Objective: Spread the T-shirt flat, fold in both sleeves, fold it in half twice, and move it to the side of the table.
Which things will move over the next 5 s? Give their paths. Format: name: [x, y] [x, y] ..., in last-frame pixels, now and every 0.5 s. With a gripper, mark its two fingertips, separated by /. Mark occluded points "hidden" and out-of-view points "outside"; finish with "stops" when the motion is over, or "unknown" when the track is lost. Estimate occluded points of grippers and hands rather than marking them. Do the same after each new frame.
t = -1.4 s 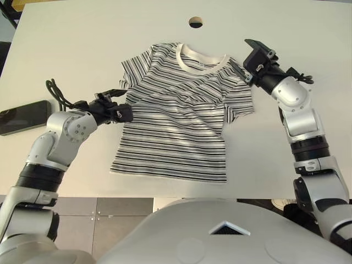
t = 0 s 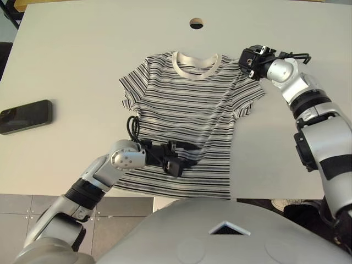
left gripper: [200, 148]/[197, 163] [185, 116]/[186, 135] [112, 56]/[128, 64] [114, 73]/[126, 80] [122, 77]/[131, 83] [127, 74]/[130, 77] [140, 65]/[143, 67] [163, 76]/[165, 79] [175, 77]/[182, 83] [175, 69]/[188, 78] [171, 66]/[184, 74]
right gripper: [240, 68]/[241, 64] [222, 69]/[228, 47] [230, 61]/[241, 37] [232, 61]/[243, 37] [232, 61]/[243, 37] [231, 61]/[243, 37] [230, 61]/[242, 38] [234, 63]/[246, 42] [246, 76]/[258, 61] [254, 86]/[264, 79] [253, 85]/[257, 82]

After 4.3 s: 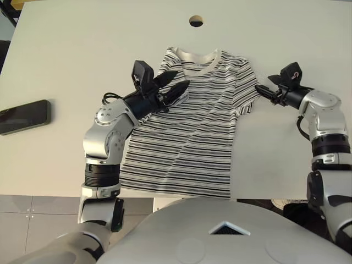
black and white striped T-shirt: [188, 125] [188, 125] [188, 125] [185, 126] [184, 127] [184, 127] [186, 124] [194, 112] stops
left gripper: [178, 71]/[190, 81] [171, 66]/[184, 74] [171, 65]/[184, 73] [171, 65]/[184, 73] [171, 65]/[185, 73] [171, 65]/[184, 73] [171, 63]/[184, 71] [166, 65]/[178, 76] [143, 93]/[148, 110] [144, 119]/[141, 134] [155, 141]/[148, 151]
right gripper: [255, 86]/[268, 77] [254, 86]/[258, 82] [252, 85]/[255, 82] [226, 79]/[229, 76] [207, 76]/[210, 73] [200, 78]/[204, 73] [206, 70]/[210, 65] [226, 74]/[228, 68] [254, 118]/[257, 108] [250, 143]/[254, 142] [233, 158]/[239, 166]

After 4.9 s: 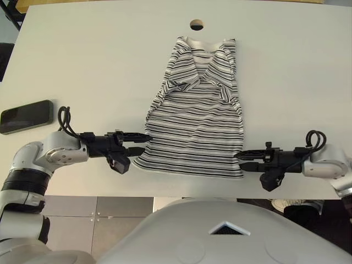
black and white striped T-shirt: [194, 113] [198, 112] [200, 125] [202, 118] [200, 102] [197, 95] [197, 95] [203, 97] [210, 102] [216, 108] [216, 108]
left gripper: [153, 138]/[145, 150] [163, 153]/[159, 157] [162, 172]/[160, 176] [155, 130]/[154, 136] [151, 82]/[152, 87] [146, 63]/[151, 68] [158, 54]/[163, 71] [186, 94]/[182, 103] [193, 77]/[188, 81] [172, 10]/[168, 19] [178, 82]/[173, 95]
right gripper: [234, 156]/[239, 166] [232, 165]/[236, 170] [250, 169]/[252, 166] [259, 124]/[261, 118] [249, 80]/[252, 75] [241, 60]/[247, 54] [233, 60]/[240, 44] [228, 84]/[231, 90] [222, 99]/[224, 97] [228, 99]/[232, 78] [247, 112]/[249, 115]

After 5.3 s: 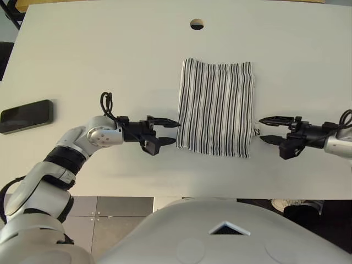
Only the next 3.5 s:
black and white striped T-shirt: [216, 109] [216, 109] [216, 108] [210, 128] [211, 130] [213, 131] [212, 127] [212, 127]
left gripper: [181, 125]/[177, 140] [187, 120]/[182, 136] [186, 129]/[182, 133] [181, 160]/[179, 166] [178, 141]/[176, 146] [171, 116]/[171, 122] [157, 68]/[163, 75] [145, 21]/[156, 28]
right gripper: [259, 120]/[260, 137] [236, 117]/[246, 137] [233, 125]/[244, 132] [236, 138]/[245, 141] [241, 130]/[248, 136] [243, 120]/[248, 125] [233, 108]/[236, 103] [210, 116]/[210, 126]

